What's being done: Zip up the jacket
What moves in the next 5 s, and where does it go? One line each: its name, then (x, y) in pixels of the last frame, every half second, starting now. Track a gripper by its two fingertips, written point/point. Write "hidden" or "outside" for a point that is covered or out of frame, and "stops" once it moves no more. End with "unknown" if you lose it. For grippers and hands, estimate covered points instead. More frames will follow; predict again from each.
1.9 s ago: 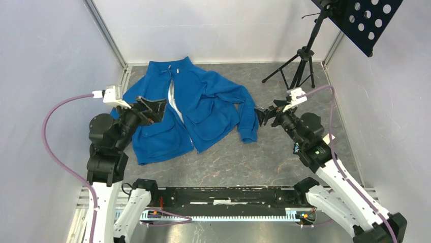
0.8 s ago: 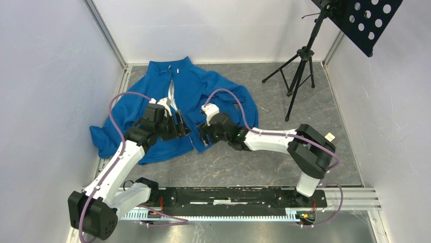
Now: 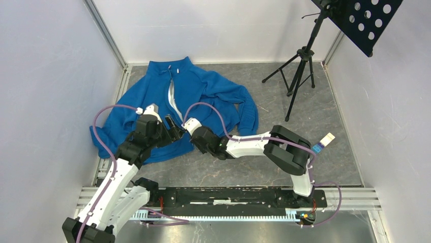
robot's left gripper: (170, 137)/(183, 131) (184, 140)/(193, 132) (194, 140)/(200, 131) (198, 135)/(199, 133) (200, 132)/(200, 132) (199, 133)/(199, 133) (199, 134)/(199, 134) (200, 134)/(200, 134) (198, 133)/(201, 130) (190, 139)/(197, 131) (197, 134)/(201, 131)
robot's right gripper: (200, 143)/(201, 141) (206, 141)/(206, 141) (201, 139)/(201, 139) (202, 141)/(202, 141) (205, 151)/(215, 140) (200, 150)/(207, 143) (197, 146)/(204, 140) (197, 142)/(201, 139) (198, 139)/(198, 139) (203, 140)/(203, 140) (198, 138)/(198, 138)

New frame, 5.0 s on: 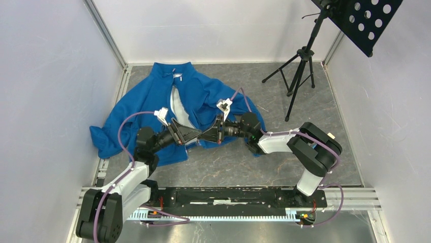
robot's left gripper: (198, 133)/(201, 131) (199, 136)/(201, 135) (197, 138)/(201, 136) (201, 142)/(210, 141) (186, 140)/(199, 137) (183, 142)/(187, 137) (180, 146)/(182, 143) (183, 151)/(187, 149) (181, 150)/(185, 149) (179, 153)/(184, 152) (181, 154)/(183, 153)

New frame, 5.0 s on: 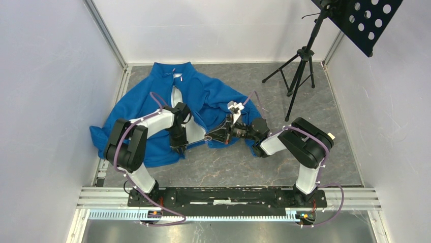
robot's left gripper: (181, 154)/(183, 153) (181, 148)/(181, 148) (184, 140)/(184, 140) (185, 135)/(185, 135) (186, 134)/(186, 134) (188, 135)/(188, 135) (188, 132)/(188, 132) stops
robot's right gripper: (205, 135)/(205, 135) (204, 134)/(204, 134) (199, 135)/(199, 135) (194, 137)/(194, 137) (195, 138)/(195, 138) (196, 136)/(196, 136) (195, 135)/(195, 135) (196, 133)/(196, 133) stops

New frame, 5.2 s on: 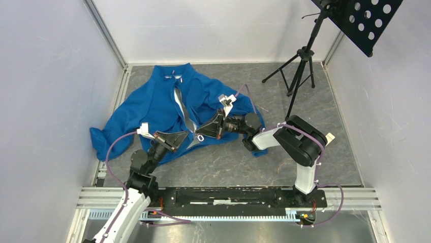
robot's left gripper: (188, 131)/(188, 131) (188, 130)/(188, 130) (188, 129)/(188, 129) (188, 130)/(188, 130) (188, 132)/(188, 132) (187, 135)/(188, 134) (188, 136)/(188, 135) (189, 138)/(189, 138) (189, 142)/(189, 142) (192, 152)/(192, 152) (192, 154)/(192, 154)
robot's right gripper: (195, 131)/(195, 131) (194, 130)/(194, 130) (192, 128)/(192, 128) (189, 126)/(189, 126) (187, 124)/(187, 124) (189, 127)/(189, 127) (188, 127)/(188, 127) (191, 129)/(191, 129) (192, 133)/(192, 132) (203, 142)/(211, 132) (211, 164)/(213, 142)

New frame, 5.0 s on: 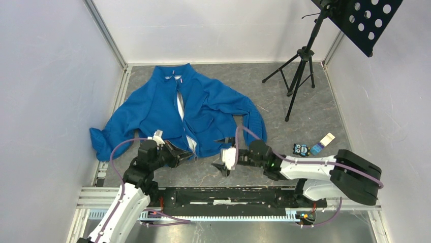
robot's right gripper: (212, 163)/(213, 142) (198, 171)/(197, 155) (193, 164)/(193, 153) (194, 160)/(194, 150) (195, 160)/(196, 153) (203, 159)/(203, 152) (200, 159)/(200, 152) (198, 156)/(199, 153) (200, 156)/(200, 152) (201, 154)/(201, 151) (198, 152)/(198, 151)

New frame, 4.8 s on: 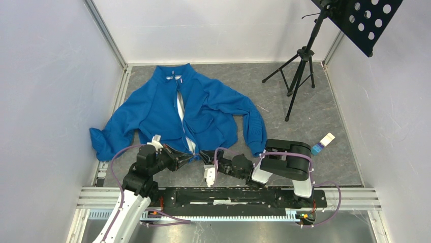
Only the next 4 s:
blue zip jacket: (181, 116) (181, 116) (181, 116) (181, 118) (183, 121) (187, 125) stops
robot's left gripper: (192, 156)/(192, 156) (192, 156)/(192, 156) (190, 159)/(190, 159) (190, 162)/(190, 162) (195, 174)/(195, 174) (201, 178)/(201, 178) (204, 168)/(205, 168) (192, 159)/(204, 152) (162, 114)/(175, 116)
robot's right gripper: (199, 154)/(200, 151) (198, 151)/(198, 151) (192, 144)/(192, 144) (187, 100)/(187, 100) (187, 78)/(187, 78) (197, 62)/(197, 62) (203, 68)/(216, 56) (221, 98)/(237, 86) (266, 109)/(287, 97)

